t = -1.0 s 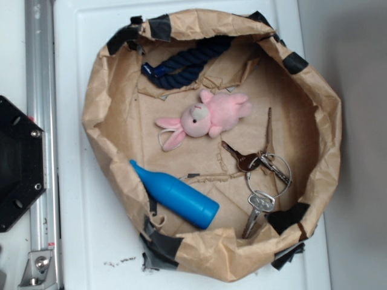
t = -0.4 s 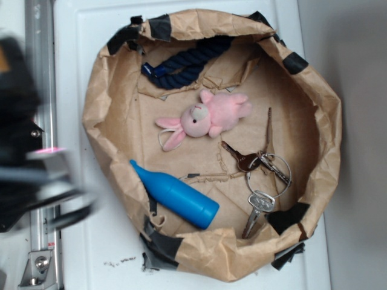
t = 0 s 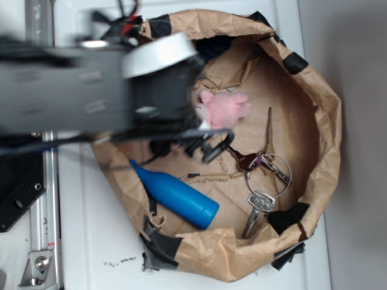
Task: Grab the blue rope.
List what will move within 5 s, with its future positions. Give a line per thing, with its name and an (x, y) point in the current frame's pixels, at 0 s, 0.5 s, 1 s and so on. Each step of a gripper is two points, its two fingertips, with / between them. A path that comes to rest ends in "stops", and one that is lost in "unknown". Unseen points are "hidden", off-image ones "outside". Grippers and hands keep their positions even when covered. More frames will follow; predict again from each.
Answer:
dark blue rope: (184, 64) hidden hidden hidden hidden hidden (169, 69) (161, 82) (163, 82) (159, 84) (160, 88)
pink plush bunny: (209, 117) (209, 117) (208, 116) (209, 114) (216, 114) (216, 119) (170, 130) (172, 132) (171, 131) stops
black robot gripper: (192, 137)/(164, 91) (210, 130)/(185, 82) (209, 123)/(185, 76) (211, 111)/(186, 68) (240, 111)/(210, 70) (250, 116)/(217, 76) (199, 115)/(167, 77) (212, 107)/(178, 70) (222, 107)/(187, 69) (206, 108)/(178, 66) (206, 111)/(180, 66)

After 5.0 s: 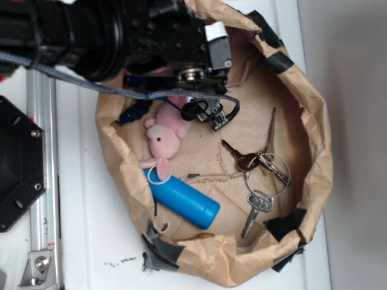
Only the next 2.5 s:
dark blue rope: (160, 88) (162, 91) (164, 94) (174, 97) (189, 108) (202, 116)
black robot gripper: (206, 111)/(180, 66) (203, 108)/(184, 74) (201, 106)/(187, 82) (208, 109)/(199, 87) (223, 123)/(214, 97) (235, 134)/(226, 106)

